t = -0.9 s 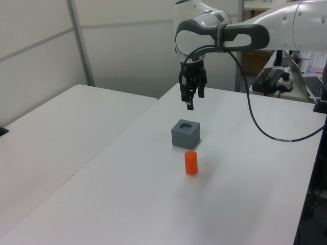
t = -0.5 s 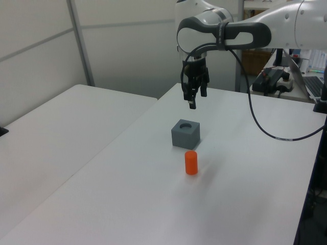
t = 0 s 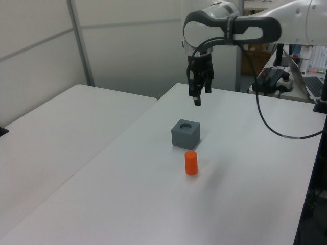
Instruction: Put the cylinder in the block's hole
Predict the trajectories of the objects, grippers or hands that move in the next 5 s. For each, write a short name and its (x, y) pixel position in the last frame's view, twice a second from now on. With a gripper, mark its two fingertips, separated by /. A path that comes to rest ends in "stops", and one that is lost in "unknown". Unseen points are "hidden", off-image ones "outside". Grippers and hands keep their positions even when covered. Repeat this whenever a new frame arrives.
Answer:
orange cylinder: (191, 163) (191, 163) (191, 163) (191, 163) (189, 160) (181, 135) (183, 119) (185, 119) stops
gripper: (208, 93)/(198, 105) (209, 107)/(202, 120) (195, 138)/(190, 153) (195, 147)/(190, 161) (194, 152)/(191, 160) (182, 129)/(178, 136) (188, 111)/(183, 117) (191, 110)/(185, 116) (192, 113)/(186, 119) (193, 106)/(183, 116) (205, 89)/(196, 100)

